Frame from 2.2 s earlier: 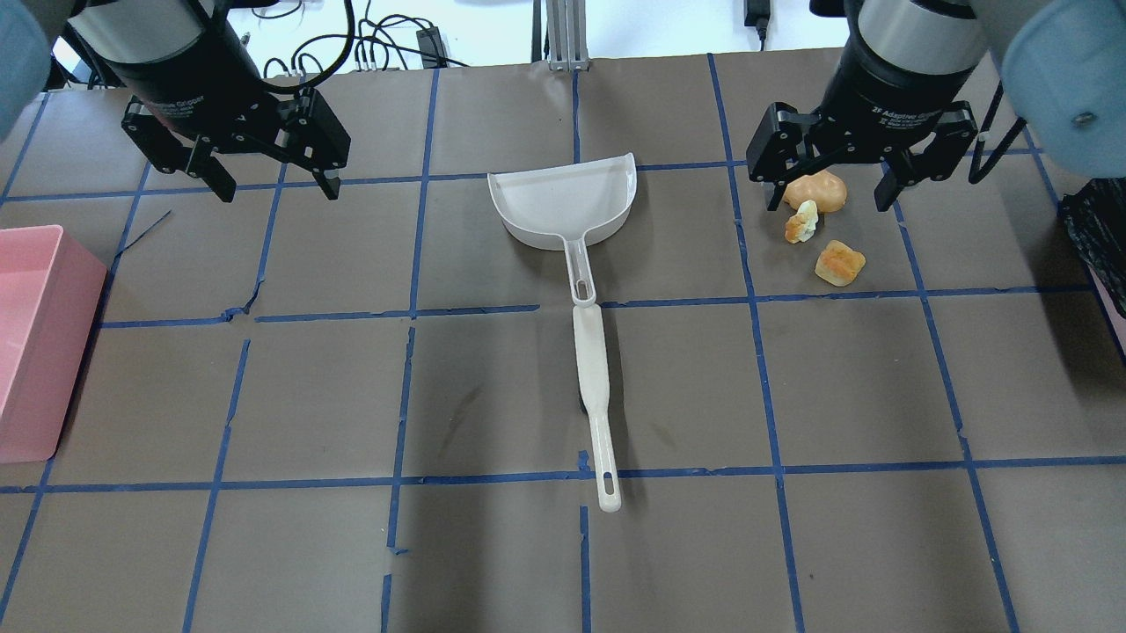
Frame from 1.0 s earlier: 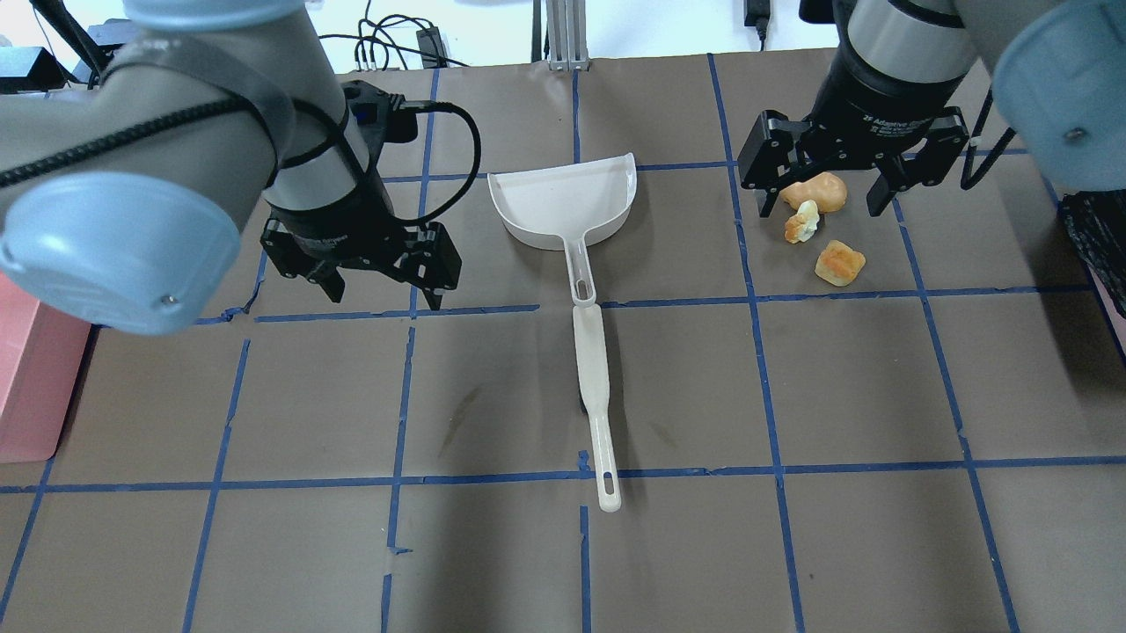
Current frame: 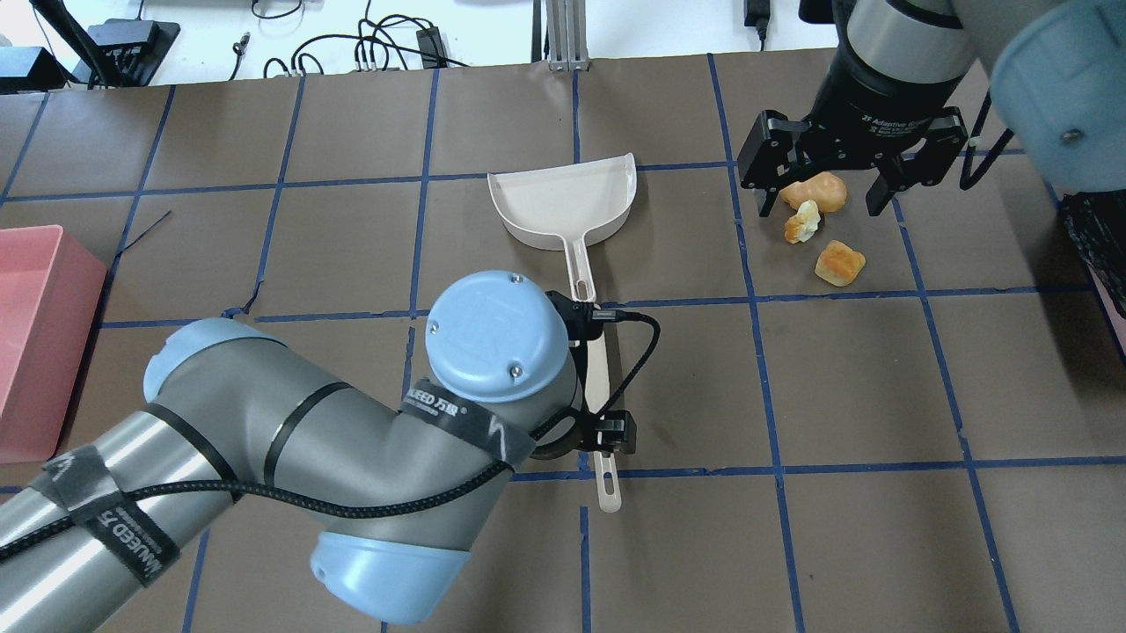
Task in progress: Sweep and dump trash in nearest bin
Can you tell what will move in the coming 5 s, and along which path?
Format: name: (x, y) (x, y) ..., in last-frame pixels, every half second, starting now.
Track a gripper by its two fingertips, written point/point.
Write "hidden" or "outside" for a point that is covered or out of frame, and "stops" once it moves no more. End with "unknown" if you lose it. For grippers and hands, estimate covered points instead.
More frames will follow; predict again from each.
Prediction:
white hand brush: (596, 401) (596, 401) (596, 401) (596, 401) (596, 401) (603, 402) (613, 401) (598, 404) (558, 414) (504, 396) (447, 369)
robot's left gripper: (521, 438)/(602, 445) (557, 444)/(633, 454) (562, 441)/(635, 456) (567, 449)/(633, 463) (576, 457)/(625, 466) (584, 459)/(622, 466) (597, 462)/(618, 466) (592, 464)/(614, 468) (541, 484)/(563, 489) (489, 495)/(513, 500) (425, 454)/(448, 458)
robot's right gripper: (765, 208)/(865, 209) (766, 208)/(865, 208) (765, 209)/(865, 209) (765, 207)/(865, 207) (765, 207)/(864, 207) (765, 208)/(864, 208) (765, 208)/(865, 208) (764, 209)/(863, 209) (760, 203)/(857, 204) (718, 219)/(803, 217) (605, 259)/(676, 255)

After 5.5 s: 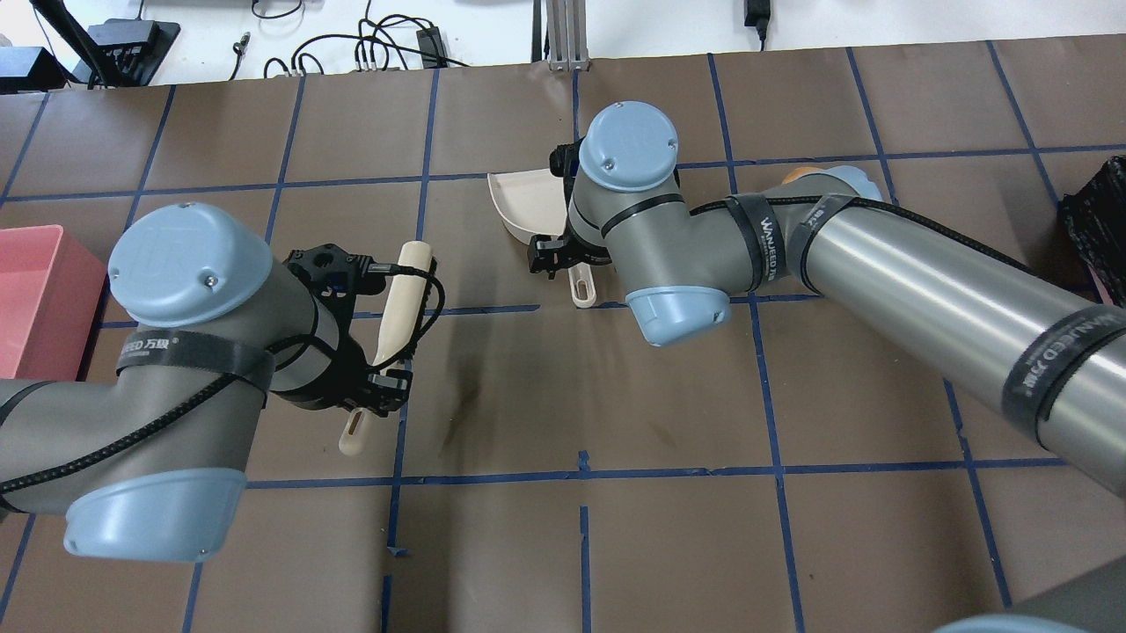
white hand brush: (391, 343) (389, 301) (369, 272) (363, 269) (362, 270) (375, 260) (419, 232) (486, 216) (554, 208) (613, 199) (660, 183)
white dustpan: (566, 209) (566, 209) (566, 209) (560, 204) (604, 171) (713, 153) (906, 168) (957, 196) (962, 212) (943, 218) (932, 222)
robot's left gripper: (364, 406)/(386, 408) (367, 364)/(389, 364) (348, 332)/(370, 332) (346, 331)/(369, 329) (349, 333)/(371, 329) (363, 326)/(385, 320) (417, 287)/(439, 281) (485, 271)/(507, 265) (553, 269)/(575, 263) (617, 256)/(638, 252) (653, 234)/(673, 231)
robot's right gripper: (550, 273)/(613, 267) (553, 279)/(608, 272) (558, 280)/(598, 275) (568, 272)/(589, 269) (638, 221)/(660, 216) (846, 187)/(867, 176) (1048, 189)/(1058, 172) outside/(1124, 166) (1104, 188)/(1094, 171) (1070, 190)/(1060, 173) (1062, 193)/(1052, 176)

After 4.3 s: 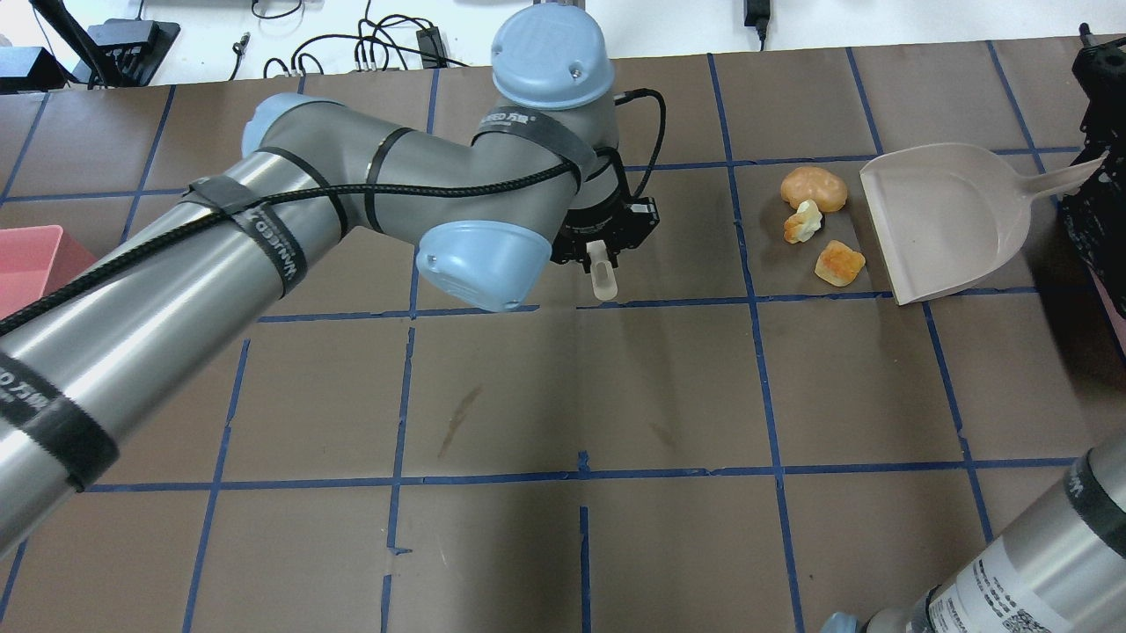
white hand brush: (589, 207) (637, 191) (684, 174) (729, 187) (753, 205) (768, 220) (784, 235) (801, 248) (822, 254) (841, 257) (857, 262)
white dustpan: (948, 216) (937, 220) (928, 223) (919, 222) (915, 222) (912, 222) stops
robot's left gripper: (587, 264)/(608, 260) (635, 248)/(656, 244) (674, 223)/(694, 221) (722, 240)/(741, 239) (736, 258)/(756, 257) (749, 273)/(768, 273) (766, 289)/(785, 290) (794, 305)/(814, 307) (819, 306)/(839, 306) (833, 310)/(854, 309) (846, 315)/(866, 313)
robot's right gripper: (1083, 190)/(1073, 173) (1065, 191)/(1055, 175) (1059, 194)/(1049, 177) (1043, 196)/(1034, 180) (1041, 198)/(1031, 181) (1038, 197)/(1029, 181) stops

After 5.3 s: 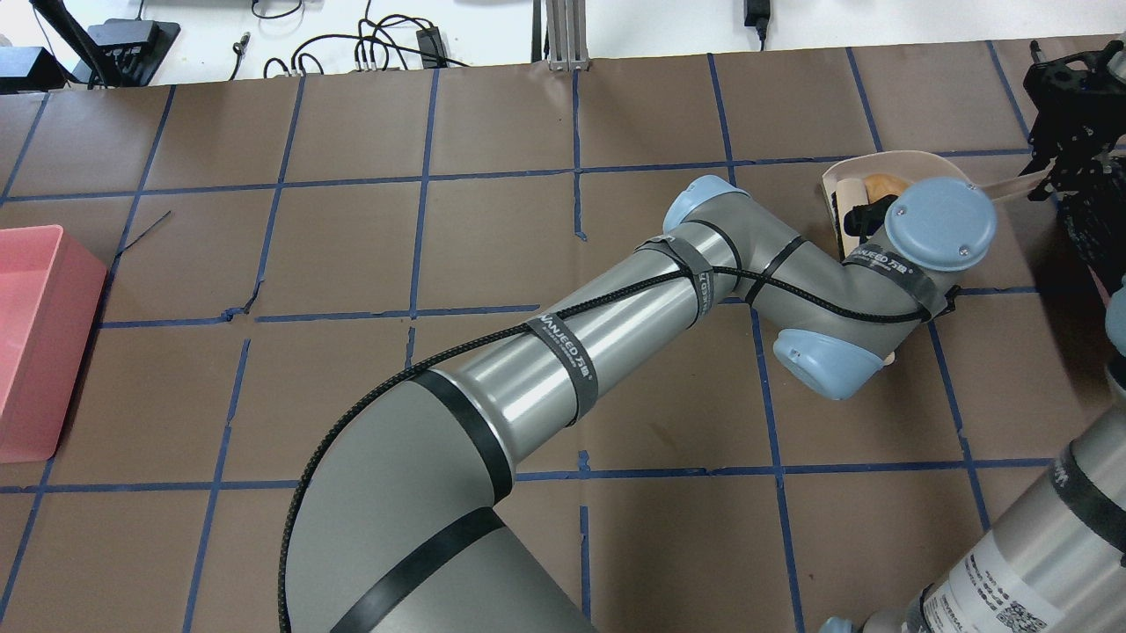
white hand brush: (867, 265) (880, 267) (893, 268) (905, 268) (909, 264) (901, 254) (887, 230) (873, 205) (775, 205) (665, 208) (555, 211)
white dustpan: (904, 222) (902, 221) (899, 220) (895, 219) (890, 216) (889, 216) (889, 216) (889, 216) (956, 220) (1034, 224) (1112, 228)
robot's left gripper: (860, 323)/(881, 322) (875, 320)/(897, 318) (892, 326)/(914, 324) (899, 329)/(922, 327) (902, 324)/(925, 323) (890, 317)/(912, 316) (884, 298)/(907, 297) (872, 269)/(895, 266) (800, 214)/(822, 210) (668, 179)/(689, 173) (548, 253)/(569, 248)
robot's right gripper: (1030, 199)/(1021, 183) (1029, 200)/(1020, 184) (1024, 201)/(1015, 185) (1014, 200)/(1006, 183) (1007, 199)/(999, 182) (1007, 199)/(999, 182) (1007, 199)/(999, 183) (1008, 200)/(1000, 184) (1030, 202)/(1023, 185) outside outside

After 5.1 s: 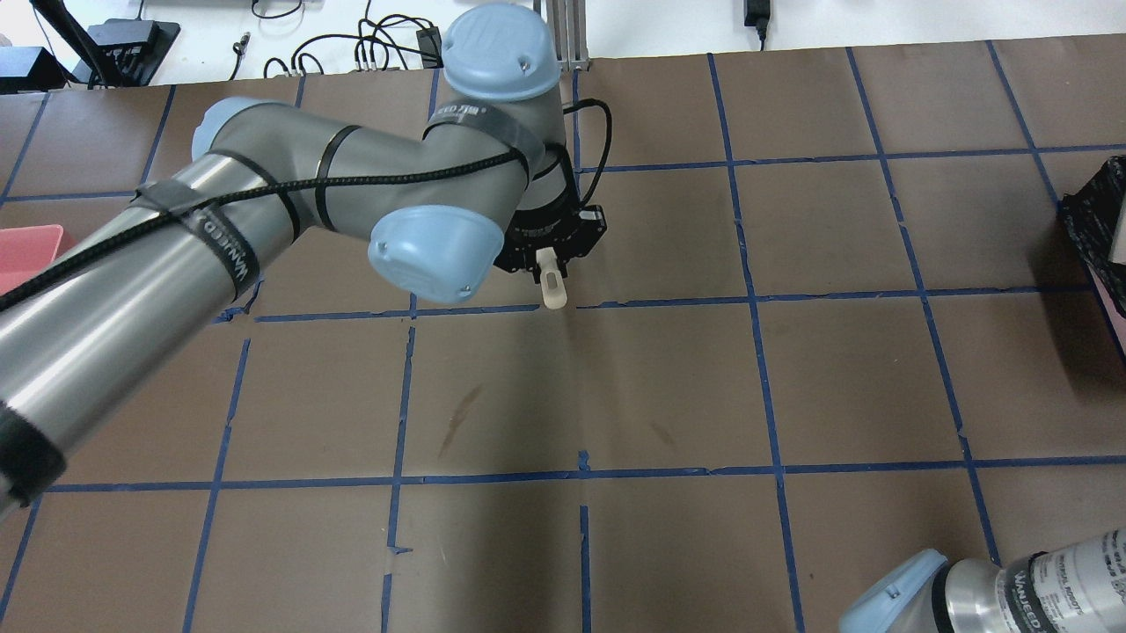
white hand brush: (538, 211) (557, 298) (568, 360) (569, 377) (570, 395) (570, 407) (575, 410) stops
white dustpan: (1124, 229) hidden hidden hidden hidden hidden hidden (1115, 183) (1041, 165) (955, 145) (802, 120)
robot's left gripper: (541, 271)/(561, 267) (531, 385)/(553, 382) (559, 426)/(581, 426) (558, 444)/(579, 443) (558, 463)/(579, 462) (558, 469)/(579, 468) (548, 469)/(587, 468) (536, 465)/(597, 464) (535, 421)/(606, 417) (477, 327)/(555, 316) (329, 243)/(417, 234)
robot's right gripper: outside outside outside outside outside outside outside outside outside (1008, 165)/(1028, 154) (843, 154)/(867, 148)

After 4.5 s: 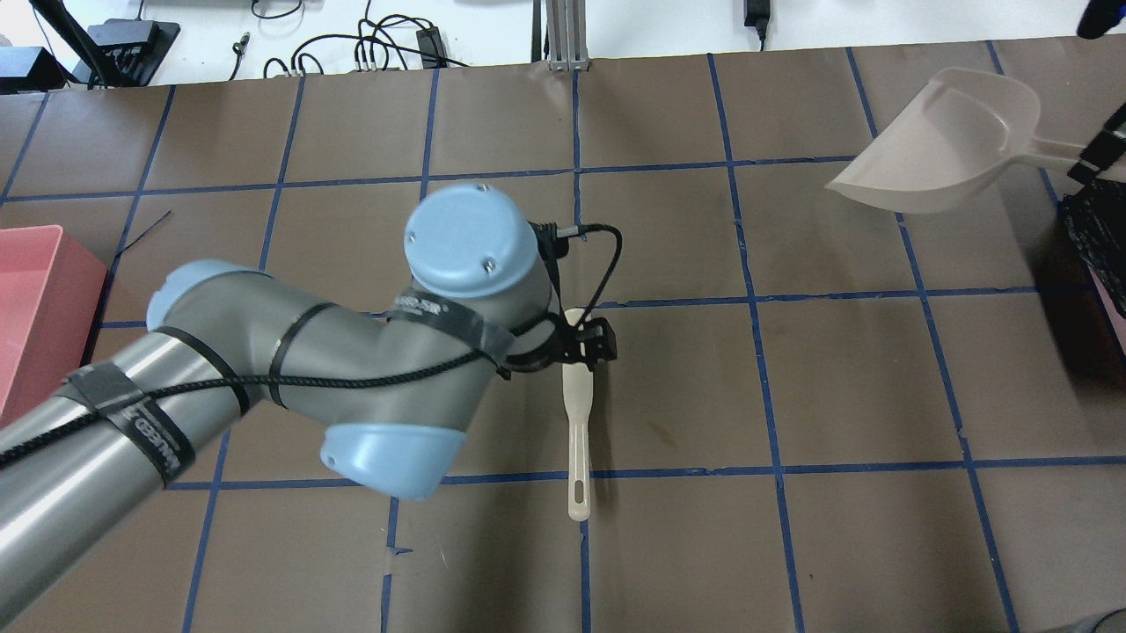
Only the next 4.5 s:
white dustpan: (950, 144) (794, 119) (657, 124) (579, 159) (559, 184) (565, 199) (570, 211) stops
robot's left gripper: (470, 322)/(548, 311) (321, 240)/(409, 231) (222, 231)/(319, 224) (197, 227)/(297, 219) (199, 218)/(298, 211) (205, 209)/(303, 207) (207, 205)/(305, 204) (210, 202)/(306, 199) (216, 207)/(312, 204) (216, 208)/(312, 206)
robot's right gripper: (1000, 164)/(1020, 153) (835, 155)/(858, 149) (688, 175)/(712, 172) (579, 217)/(603, 216) (561, 241)/(584, 240) (568, 263)/(590, 262) (573, 271)/(602, 269) (565, 245)/(632, 241) (647, 189)/(729, 193) (713, 186)/(812, 193)

